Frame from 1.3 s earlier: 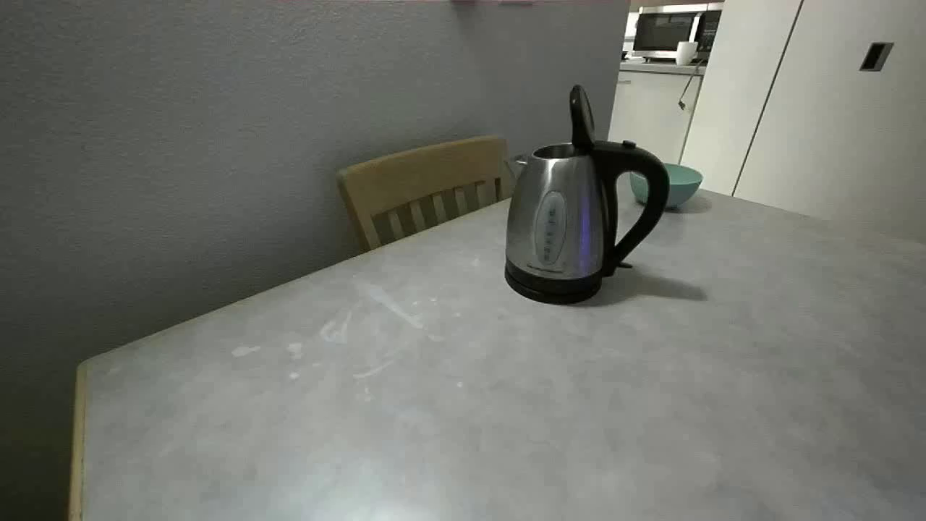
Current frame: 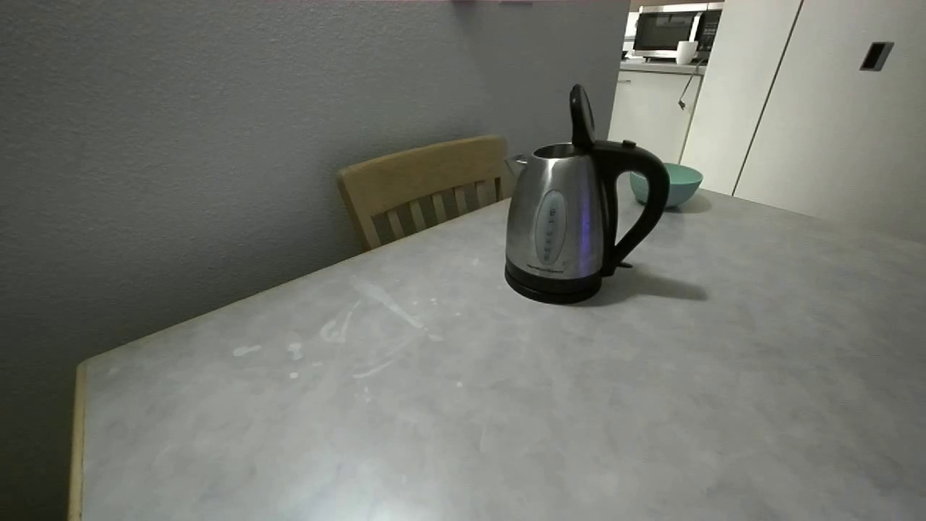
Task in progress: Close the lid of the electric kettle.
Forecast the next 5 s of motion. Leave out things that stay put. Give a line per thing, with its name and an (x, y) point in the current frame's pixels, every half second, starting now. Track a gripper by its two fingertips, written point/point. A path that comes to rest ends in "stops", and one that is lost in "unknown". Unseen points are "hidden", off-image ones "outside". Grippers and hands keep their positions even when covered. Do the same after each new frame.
black kettle lid: (582, 117) (582, 117) (582, 117) (582, 117) (582, 117) (582, 117) (577, 121) (571, 125) (564, 135) (560, 148) (560, 148)
black robot gripper: outside outside (748, 55)/(758, 49) (742, 59)/(753, 53) (645, 51)/(655, 52) (592, 83)/(601, 85) (579, 96)/(587, 96) (570, 109)/(576, 107) (567, 132)/(572, 129) (563, 143)/(569, 141) (563, 147)/(567, 144)

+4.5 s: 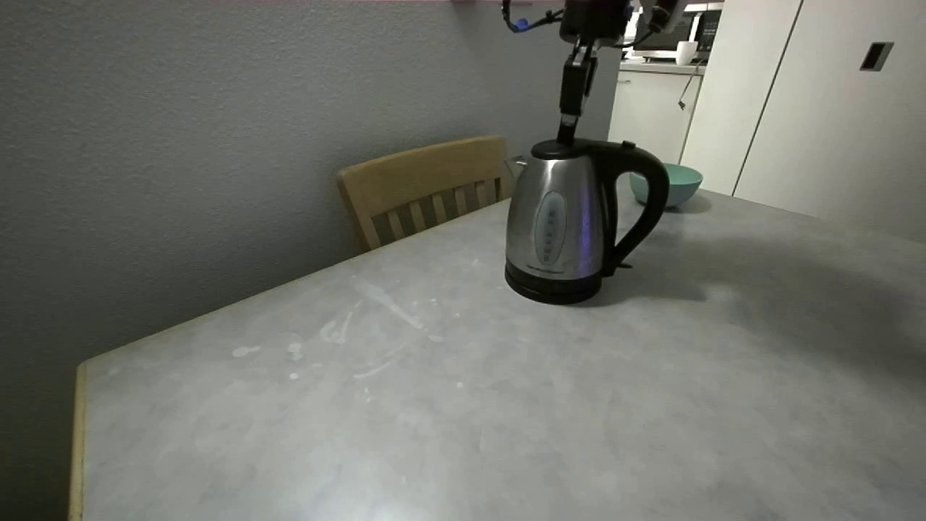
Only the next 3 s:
black robot gripper: (563, 143)/(569, 140) (563, 146)/(567, 143) (561, 148)/(566, 145) (549, 140)/(554, 137) (543, 95)/(547, 93) (539, 65)/(545, 64) (538, 51)/(548, 52)

